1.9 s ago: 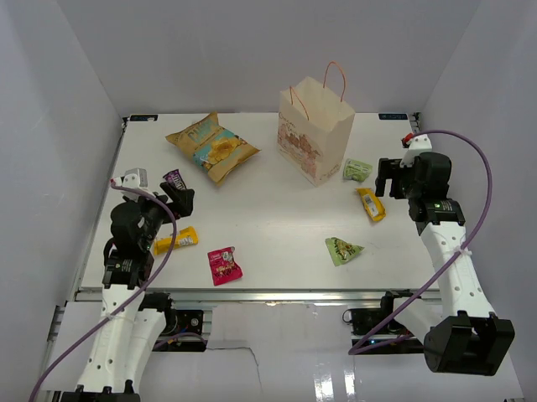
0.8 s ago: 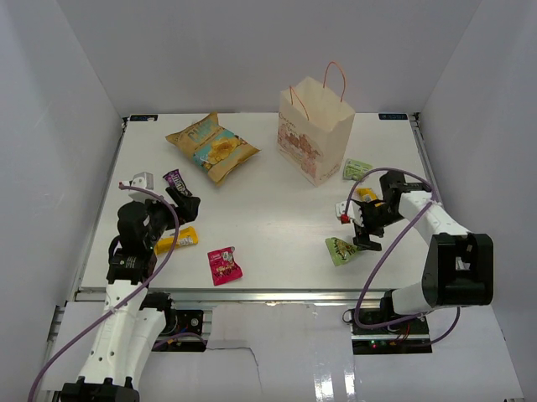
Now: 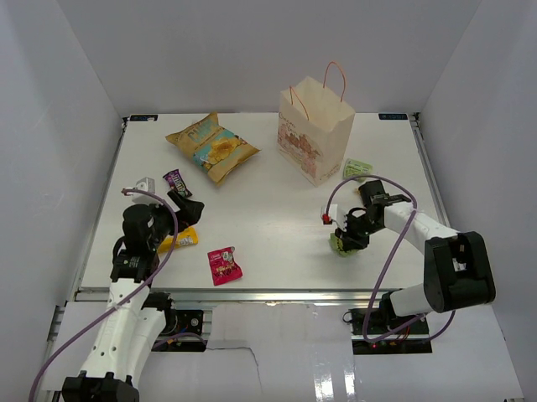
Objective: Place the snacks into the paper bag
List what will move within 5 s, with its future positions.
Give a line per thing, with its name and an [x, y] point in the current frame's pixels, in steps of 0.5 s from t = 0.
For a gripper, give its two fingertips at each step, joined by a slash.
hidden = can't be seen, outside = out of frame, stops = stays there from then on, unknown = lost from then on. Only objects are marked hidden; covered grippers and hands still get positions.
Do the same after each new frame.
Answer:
green snack packet: [343, 245] [339, 126] [326, 111] hidden hidden hidden hidden hidden hidden hidden hidden
large tan and teal chip bag: [213, 148] [213, 148] [213, 148] [213, 148] [213, 148] [216, 146] [225, 160] [231, 183] [234, 192] [239, 170] [258, 98]
robot's left gripper: [181, 212]/[201, 203] [196, 229]/[210, 213] [195, 247]/[208, 226] [193, 194]/[208, 175] [202, 177]/[217, 161] [217, 165]/[217, 165] [223, 167]/[223, 167] [234, 196]/[234, 196] [234, 196]/[234, 196] [195, 142]/[213, 135] [180, 171]/[201, 163]
robot's right gripper: [344, 247]/[345, 244] [334, 137]/[337, 133] [325, 100]/[334, 95] [323, 117]/[345, 95] [329, 186]/[343, 163] [325, 206]/[329, 177] [303, 220]/[296, 189] [262, 196]/[260, 167] [253, 193]/[253, 191] [255, 174]/[255, 173] [288, 69]/[288, 69]

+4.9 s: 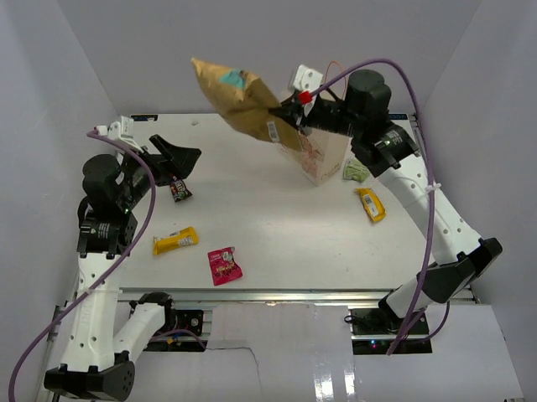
large tan and teal chip bag: [245, 104] [289, 84] [334, 64] [336, 78] [337, 90] [333, 104] [313, 137] stops
yellow snack bar: [372, 204] [372, 204] [372, 204] [372, 204] [372, 204] [372, 204] [372, 204] [372, 204] [372, 204] [369, 201] [367, 181]
paper bag with orange handles: [315, 132] [315, 132] [315, 132] [315, 132] [315, 133] [314, 135] [311, 146] stops
robot's left gripper: [176, 155]/[198, 149] [181, 180]/[202, 172] [184, 190]/[204, 181] [185, 194]/[205, 185] [186, 195]/[206, 186] [186, 194]/[206, 185] [188, 193]/[207, 184] [189, 214]/[206, 197] [193, 235]/[211, 216] [196, 239]/[214, 221] [194, 246]/[212, 229]
robot's right gripper: [269, 108]/[270, 108] [322, 44]/[322, 43] [350, 66]/[350, 66] [357, 79]/[357, 79] [354, 89]/[354, 89] [351, 96]/[354, 94] [351, 90]/[355, 87] [360, 122]/[380, 110] [366, 216]/[386, 210] [370, 208]/[380, 205] [374, 204]/[381, 199]

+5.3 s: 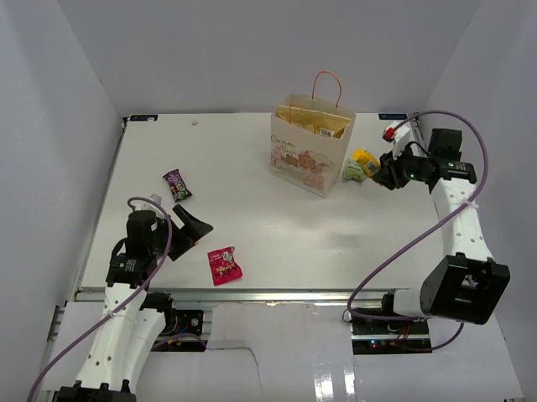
yellow snack bar: [368, 163] [333, 104] [324, 106] hidden hidden hidden hidden hidden hidden hidden hidden
red snack packet: [224, 265] [224, 265] [224, 265] [224, 265] [225, 265] [232, 256] [258, 196] [315, 91] [318, 100] hidden hidden
robot's left gripper: [194, 242]/[211, 227] [198, 251]/[214, 234] [199, 260]/[215, 241] [211, 264]/[229, 250] [217, 267]/[235, 259] [224, 263]/[235, 260] [257, 197]/[263, 196] [319, 78]/[323, 78] [316, 96]/[324, 94] [307, 94]/[323, 91] [215, 149]/[238, 146]
robot's right gripper: [374, 177]/[380, 171] [338, 119]/[344, 112] [327, 125]/[333, 120] [345, 132]/[359, 120] [357, 167]/[371, 158] [355, 176]/[368, 165] [355, 178]/[367, 166] [357, 177]/[370, 164] [358, 178]/[371, 167] [360, 170]/[375, 164] [364, 161]/[379, 162]

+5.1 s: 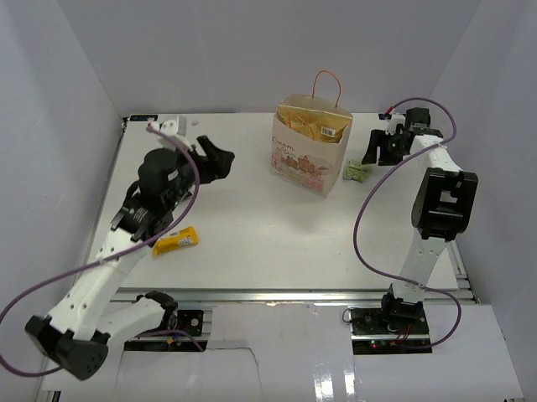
light green snack packet: [357, 171] [357, 171] [355, 171] [360, 168] [365, 149] [373, 94] [323, 109] [320, 137] stops
yellow snack bar: [175, 240] hidden hidden hidden hidden hidden hidden [175, 240] [175, 240] [176, 240] [204, 189]
robot's left gripper: [211, 157]/[234, 154] [199, 225]/[217, 213] [201, 226]/[219, 214] [201, 227]/[218, 215] [200, 229]/[217, 216] [200, 232]/[217, 218] [199, 238]/[216, 222] [191, 233]/[206, 210] [178, 242]/[187, 222] [177, 242]/[180, 233] [184, 210]/[186, 208]
robot's right gripper: [363, 163]/[379, 164] [358, 174]/[374, 177] [361, 181]/[371, 179] [366, 182]/[368, 182] [373, 166]/[374, 165] [378, 101]/[378, 101] [338, 113]/[339, 113] [333, 133]/[349, 112] [346, 184]/[362, 165] [343, 183]/[359, 165] [348, 173]/[364, 155]

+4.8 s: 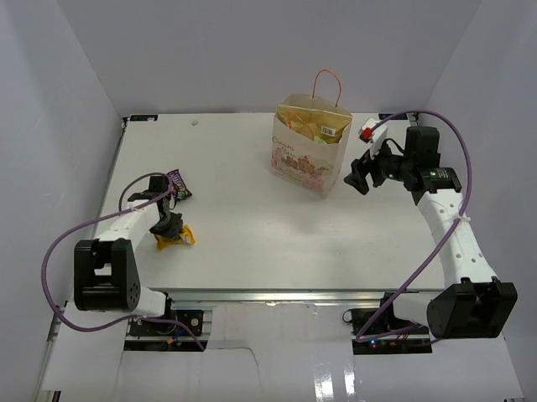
yellow snack bar: [175, 238] [234, 140] [288, 76] [309, 107] [313, 117] [309, 126] hidden hidden hidden hidden hidden
purple candy packet: [177, 185] [177, 185] [177, 185] [177, 185] hidden [177, 185] [177, 185] [177, 185] [178, 184] [200, 185] [254, 200]
robot's left gripper: [177, 236]/[178, 234] [223, 146]/[225, 144] [292, 74]/[294, 73] [314, 106]/[317, 104] [307, 104]/[317, 98] [291, 99]/[303, 93] [289, 103]/[301, 97] [165, 191]/[177, 177] [165, 190]/[178, 182] [183, 184]/[184, 183] [269, 201]/[270, 201]
robot's right gripper: [345, 179]/[360, 161] [356, 168]/[373, 152] [361, 168]/[379, 153] [361, 168]/[379, 154] [361, 168]/[378, 154] [360, 168]/[377, 155] [360, 168]/[377, 155] [358, 174]/[374, 161] [358, 175]/[374, 162] [352, 184]/[364, 169] [302, 220]/[309, 205]

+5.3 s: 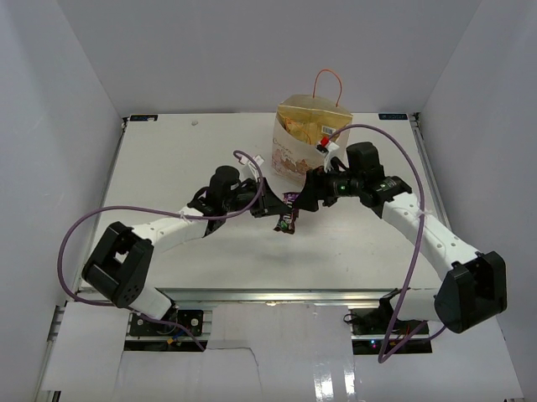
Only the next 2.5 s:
purple candy packet: [288, 213] [294, 214] [300, 196] [324, 96] [316, 136] [320, 144]
robot's left gripper: [289, 210]/[290, 209] [295, 211]/[296, 211] [278, 204]/[290, 206] [235, 201]/[256, 205] [220, 204]/[243, 205] [210, 203]/[236, 201]
robot's right gripper: [292, 205]/[306, 197] [295, 204]/[298, 203] [300, 184]/[301, 183] [328, 82]/[329, 81] [313, 122]/[329, 100] [367, 155]/[396, 145]

